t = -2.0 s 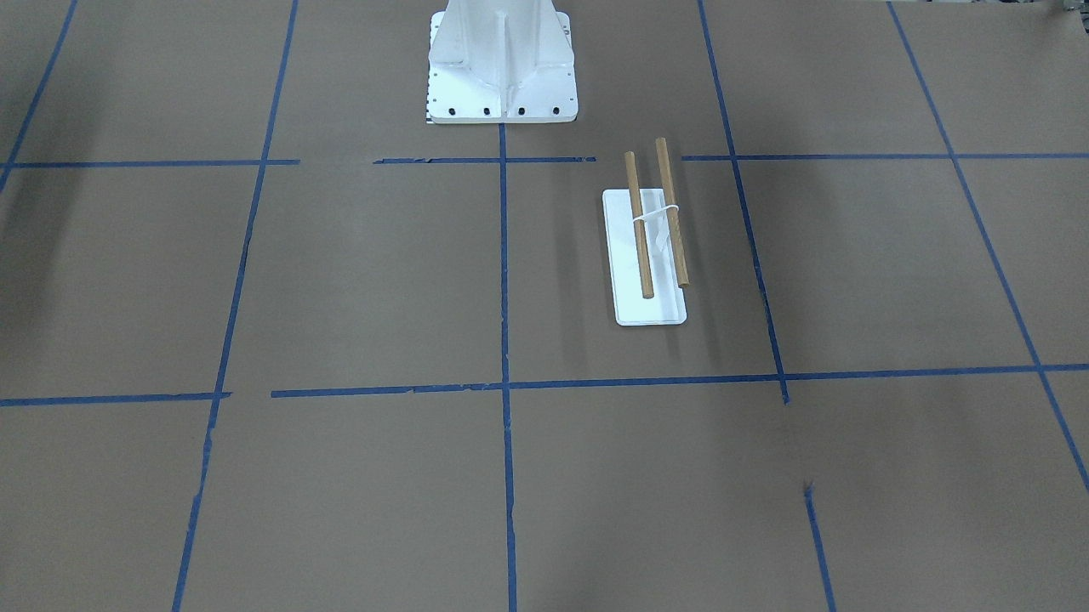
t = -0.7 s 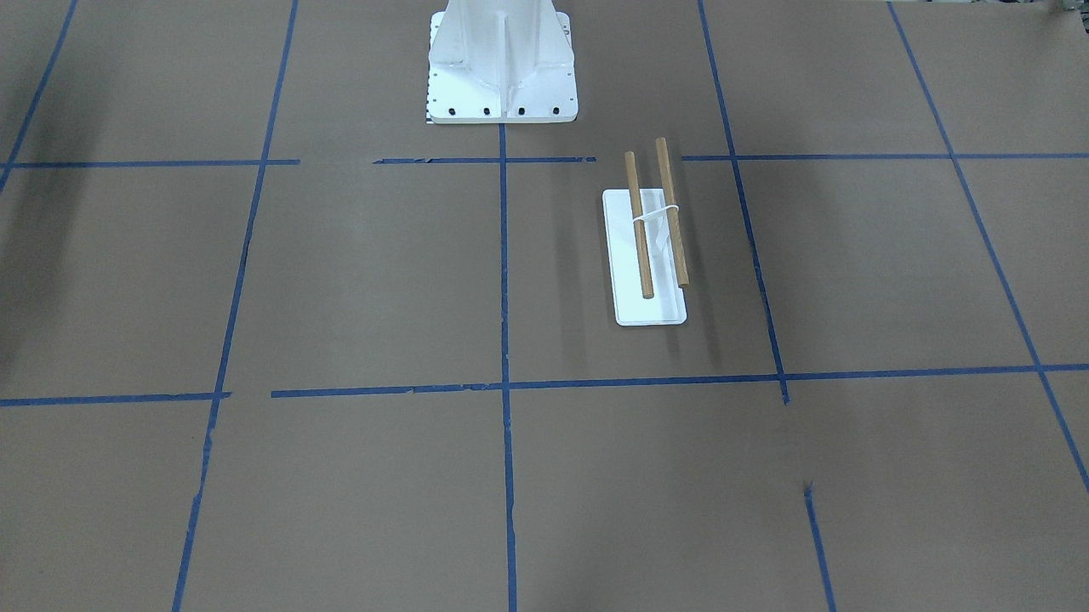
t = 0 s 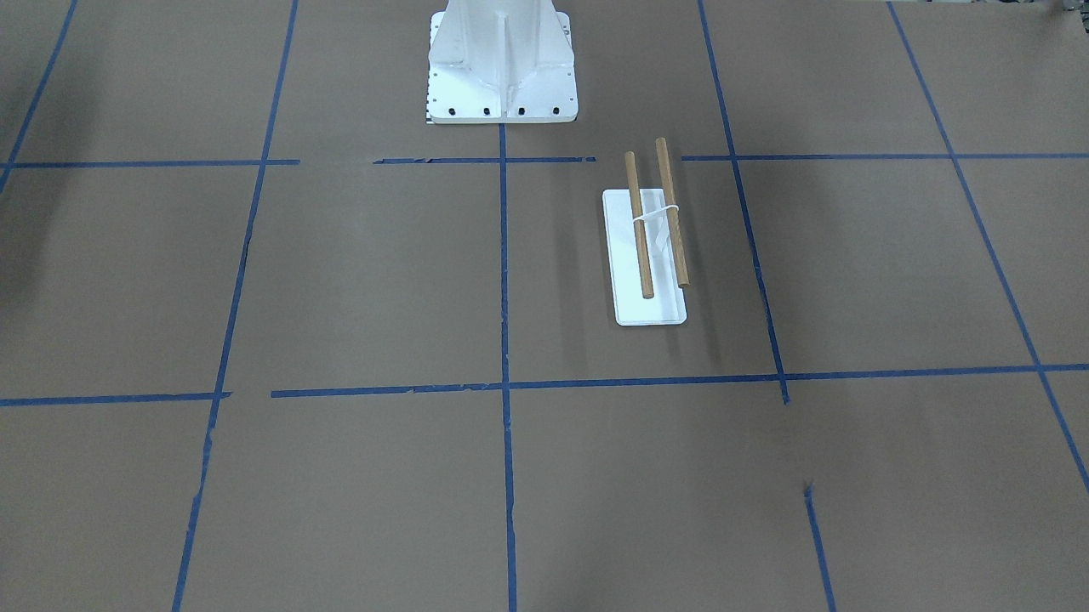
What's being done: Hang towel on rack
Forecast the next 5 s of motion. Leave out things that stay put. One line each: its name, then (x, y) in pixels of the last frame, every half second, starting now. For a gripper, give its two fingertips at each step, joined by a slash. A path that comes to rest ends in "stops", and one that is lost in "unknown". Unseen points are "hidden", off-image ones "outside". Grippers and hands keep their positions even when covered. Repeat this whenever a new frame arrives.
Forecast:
purple towel: hidden hidden hidden hidden hidden (3, 275) (29, 258) (158, 231) (333, 202) (452, 184) (473, 186)
robot's left gripper: outside outside outside outside outside outside/(1086, 195) outside/(1067, 198) (1007, 237)/(957, 218) (838, 240)/(796, 237) (701, 217)/(662, 235) (605, 193)/(566, 216)
robot's right gripper: outside outside outside outside outside outside outside (174, 152)/(173, 152) (364, 124)/(363, 125) (436, 113)/(434, 114) (473, 118)/(472, 119)

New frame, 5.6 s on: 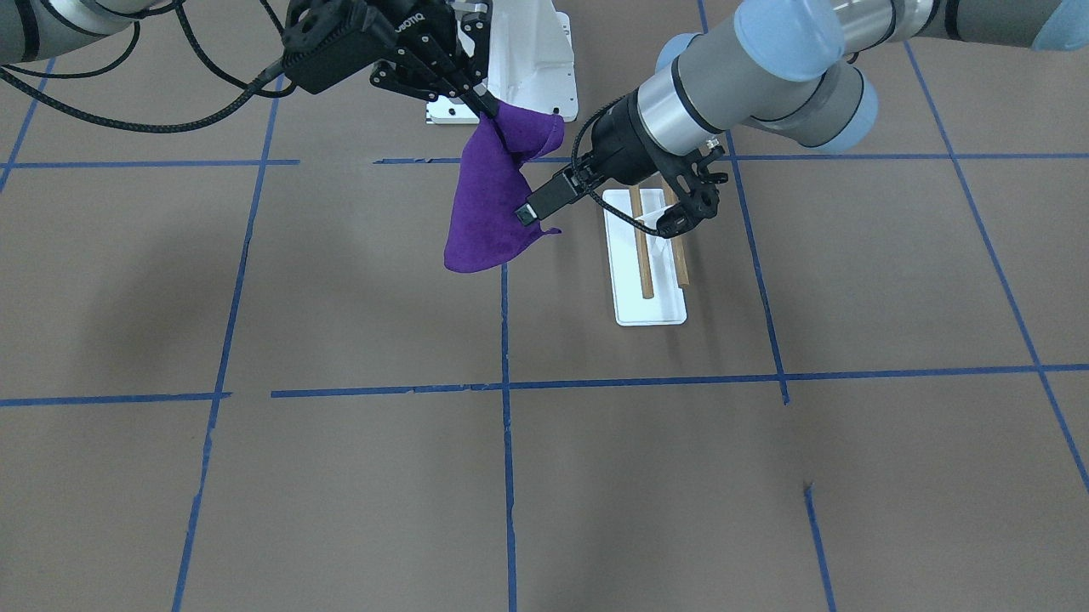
purple towel: (497, 189) (501, 179) (505, 170) (507, 168) (521, 197) (535, 227) (595, 234) (635, 234) (648, 236) (660, 238) (662, 238)
robot's left gripper: (560, 194)/(521, 218) (549, 200)/(513, 223) (538, 202)/(513, 219) (527, 212)/(526, 212) (528, 216)/(527, 217) (532, 219)/(531, 219) (600, 210)/(599, 210) (676, 222)/(675, 223) (705, 231)/(704, 232) (711, 234)/(699, 242) (735, 234)/(707, 253)
robot's right gripper: (494, 112)/(493, 112) (504, 101)/(503, 102) (510, 92)/(509, 93) (508, 91)/(507, 91) (488, 97)/(456, 112) (457, 99)/(396, 132) (436, 104)/(376, 134) (422, 111)/(362, 139) (418, 109)/(359, 138) (415, 112)/(356, 140) (399, 122)/(340, 148)

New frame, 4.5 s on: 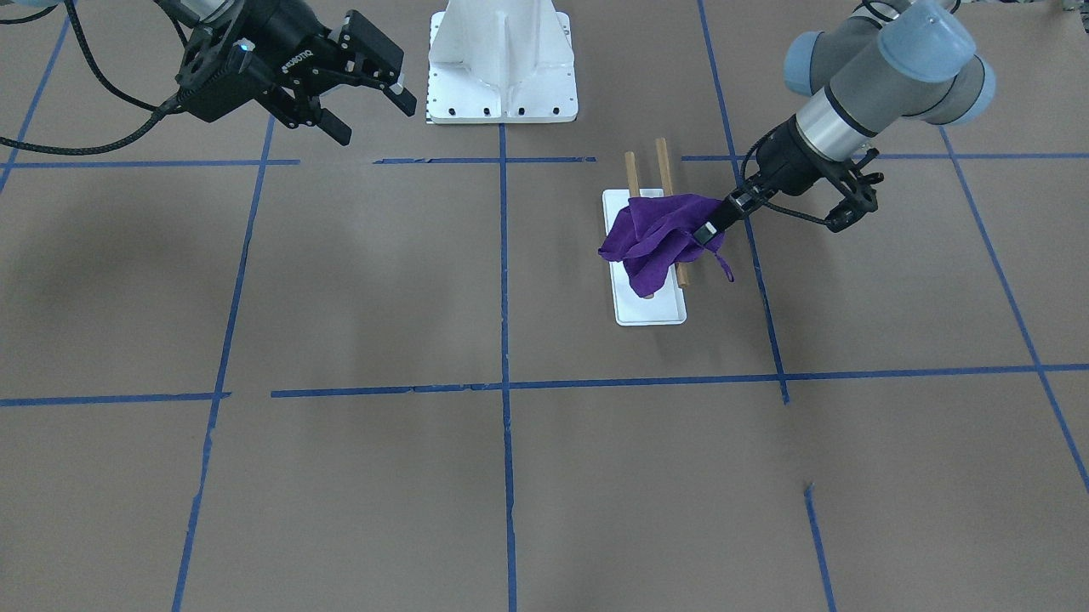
robot's left gripper: (709, 234)/(699, 240) (733, 234)/(705, 252) (758, 237)/(727, 251) (852, 248)/(815, 252) (979, 254)/(929, 243) outside/(1030, 235) outside outside outside outside outside
robot's right gripper: (415, 111)/(356, 140) (401, 121)/(342, 147) (374, 133)/(316, 156) (220, 194)/(165, 202) (10, 220)/outside outside outside outside outside stops

